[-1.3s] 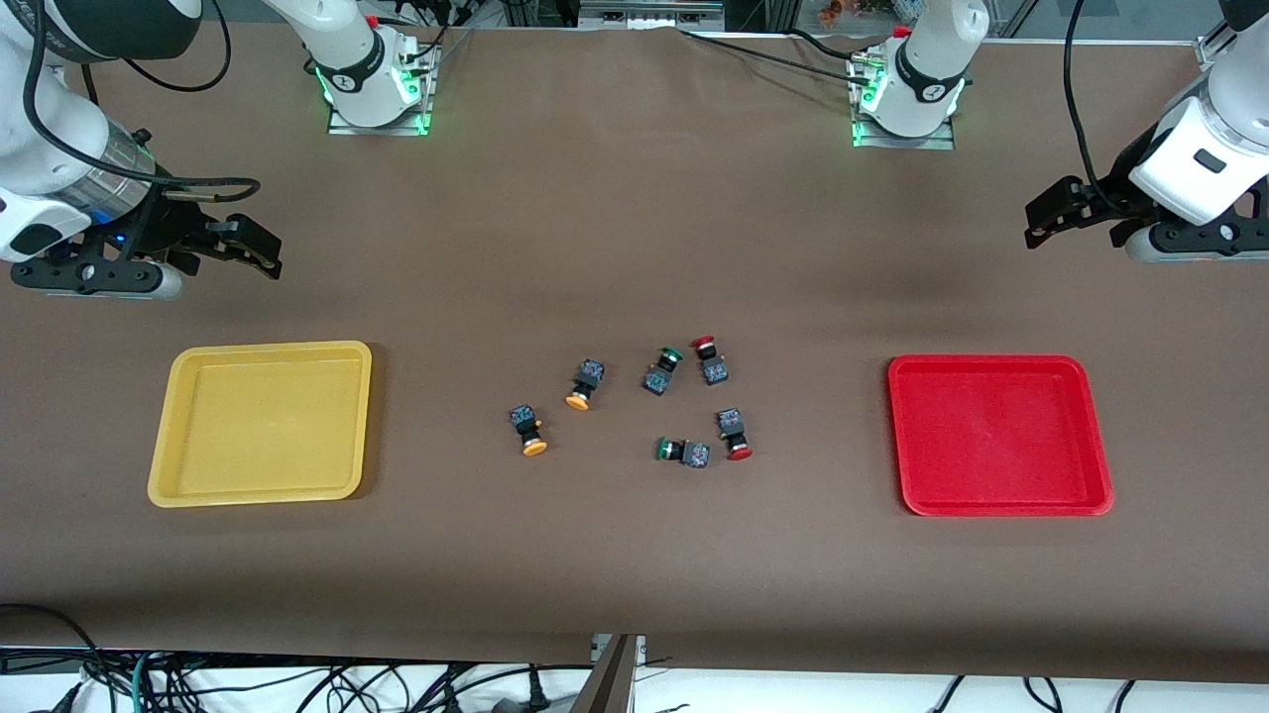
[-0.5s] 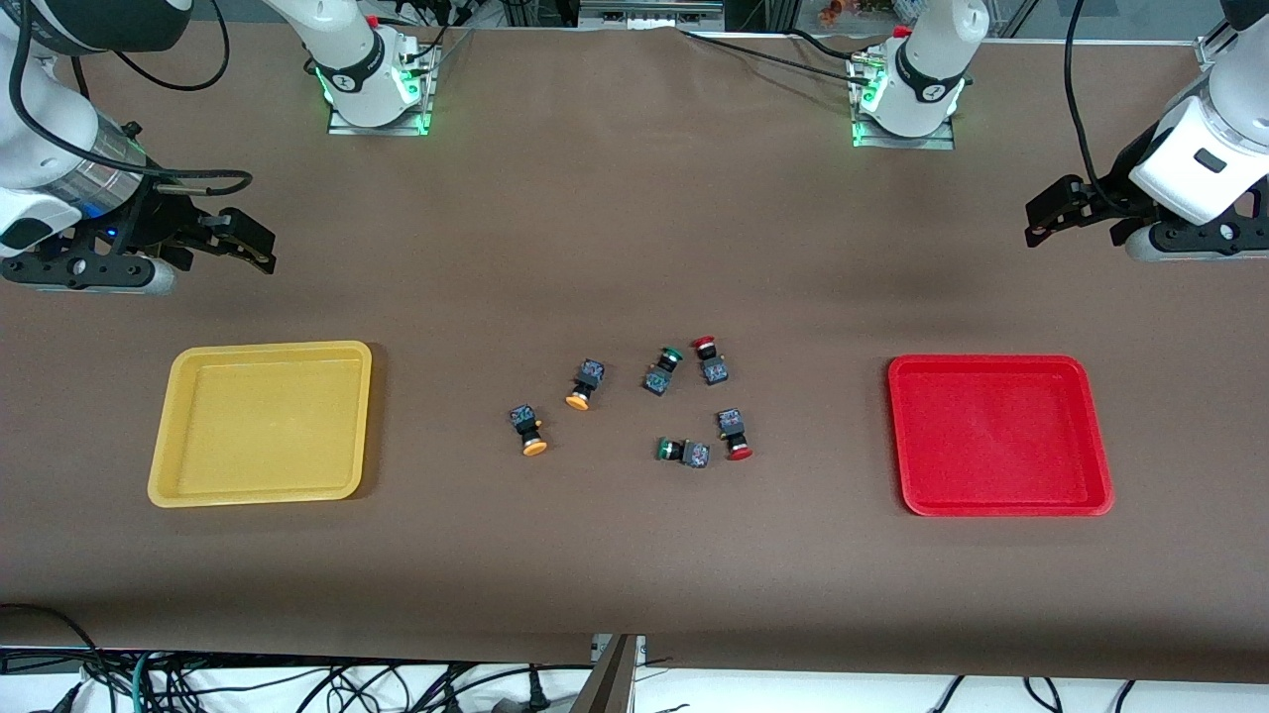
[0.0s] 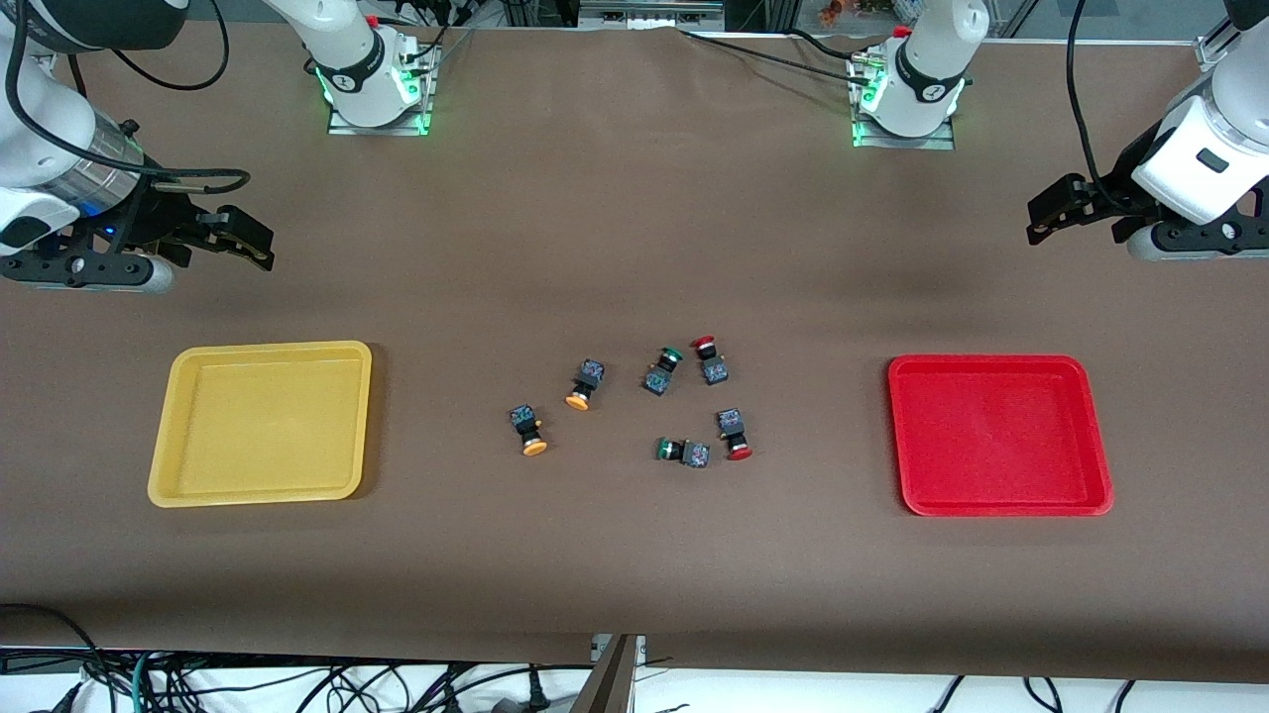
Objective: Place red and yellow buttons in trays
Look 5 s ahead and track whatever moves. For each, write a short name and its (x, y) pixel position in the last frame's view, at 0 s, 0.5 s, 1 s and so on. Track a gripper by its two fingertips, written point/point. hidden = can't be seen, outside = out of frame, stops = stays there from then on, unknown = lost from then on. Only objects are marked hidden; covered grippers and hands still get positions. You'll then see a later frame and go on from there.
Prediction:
robot's left gripper: (1031, 237)/(1109, 235) (1030, 237)/(1108, 235) (1030, 237)/(1108, 234) (1029, 237)/(1107, 235) (1026, 240)/(1103, 237) (915, 331)/(981, 332) (772, 407)/(828, 395) (701, 415)/(753, 406) (697, 428)/(748, 420) (704, 433)/(744, 429) (712, 437)/(737, 435)
robot's right gripper: (191, 261)/(266, 264) (192, 257)/(268, 259) (193, 256)/(268, 257) (194, 255)/(270, 256) (193, 255)/(269, 255) (193, 254)/(269, 255) (195, 254)/(271, 254) (348, 321)/(416, 321) (522, 385)/(576, 393) (573, 404)/(620, 413) (586, 399)/(620, 406)

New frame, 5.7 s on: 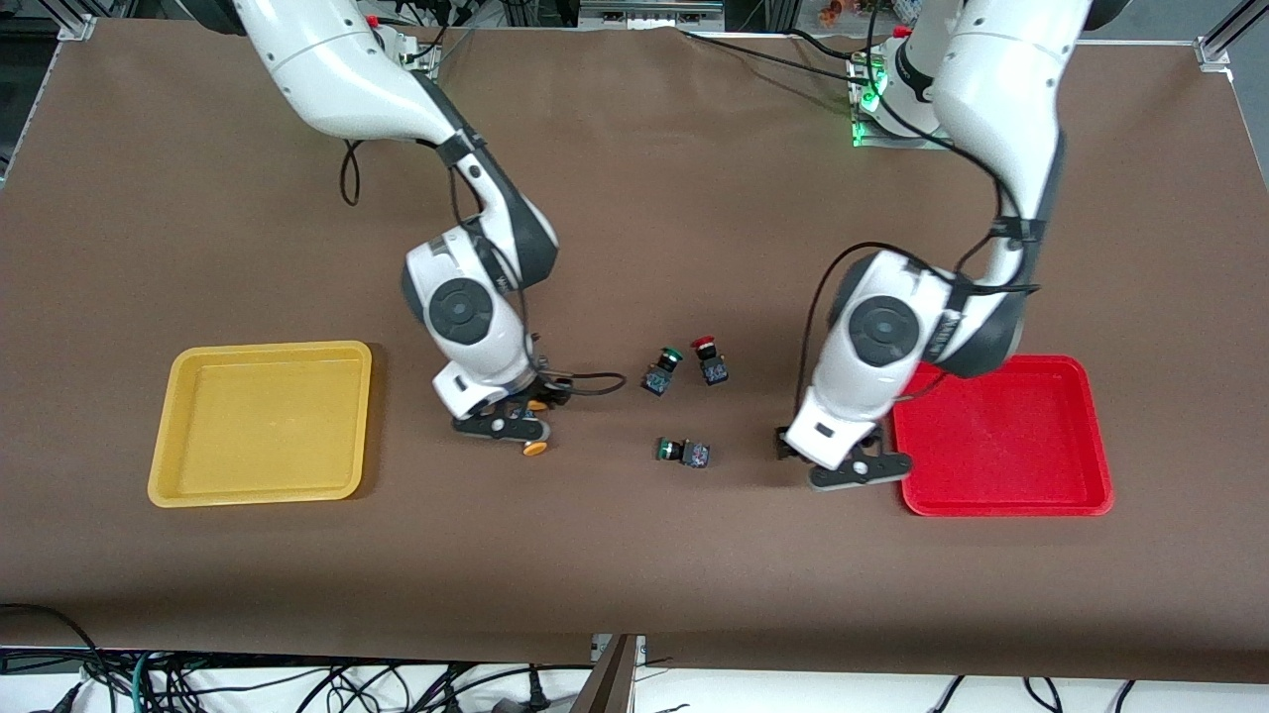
yellow push button: (543, 394) (353, 416) (307, 420) hidden (299, 418) (299, 418) (299, 418) (299, 418) hidden (299, 418) (299, 418)
yellow push button: (527, 430) (527, 430) (527, 430) (527, 430) (527, 430) (527, 430) (520, 430) (506, 429) (368, 426) (335, 420) (335, 420)
red push button: (710, 358) (710, 358) (710, 358) (710, 358) (710, 358) (710, 358) (710, 358) (710, 358) hidden hidden (995, 422)
robot's left gripper: (803, 457)/(831, 452) (940, 461)/(970, 465) (948, 446)/(974, 454) (929, 442)/(975, 456) (858, 409)/(915, 417) (768, 407)/(819, 392) (704, 405)/(747, 378) (692, 385)/(732, 357) (694, 368)/(716, 355) (748, 381)/(770, 371) (904, 412)/(930, 409)
robot's right gripper: (525, 402)/(548, 404) (328, 437)/(354, 432) (293, 432)/(328, 424) (389, 421)/(434, 419) (505, 414)/(548, 409) (490, 436)/(532, 426) (500, 436)/(541, 426) (486, 435)/(511, 429) (351, 438)/(377, 427) (313, 424)/(346, 410) (321, 409)/(379, 395)

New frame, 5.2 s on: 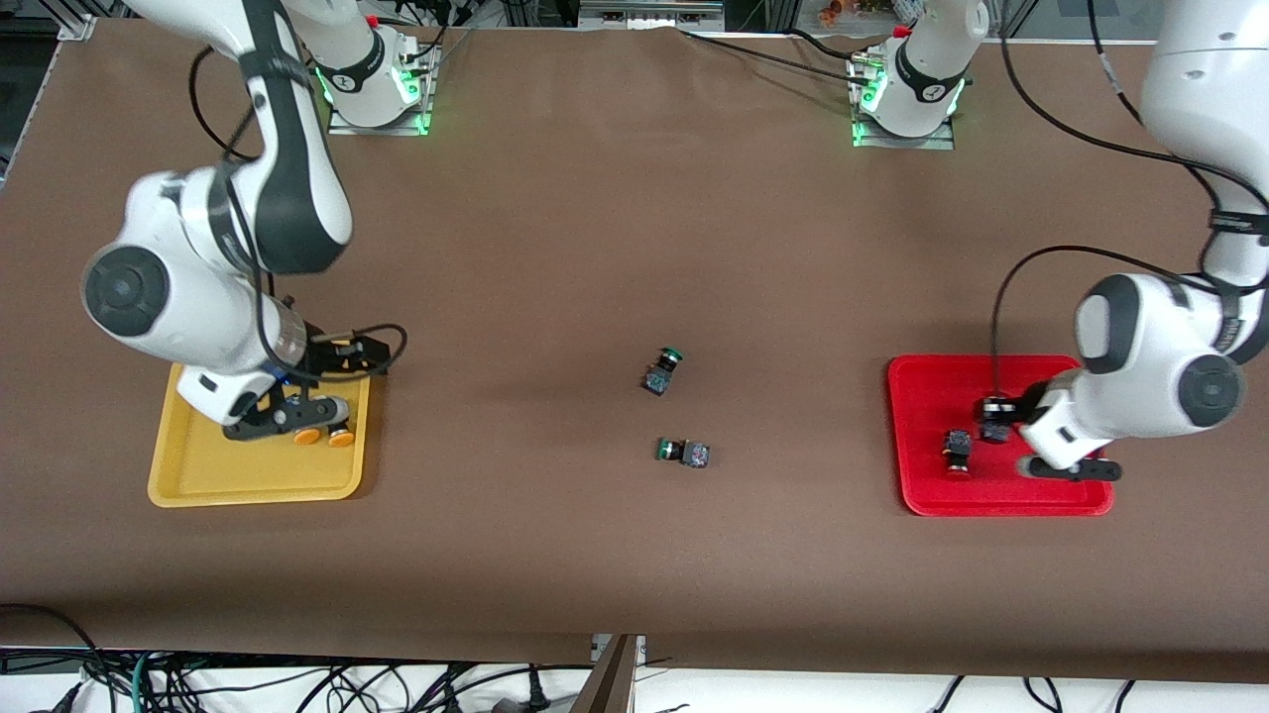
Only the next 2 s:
robot's left gripper: (973, 414)/(998, 415) (1003, 421)/(1036, 428) (988, 406)/(1048, 423) (1022, 306)/(1105, 315) (1049, 280)/(1132, 280)
robot's right gripper: (318, 383)/(380, 370) (227, 301)/(300, 286) (166, 230)/(243, 217) (169, 235)/(246, 222) (174, 242)/(250, 230)

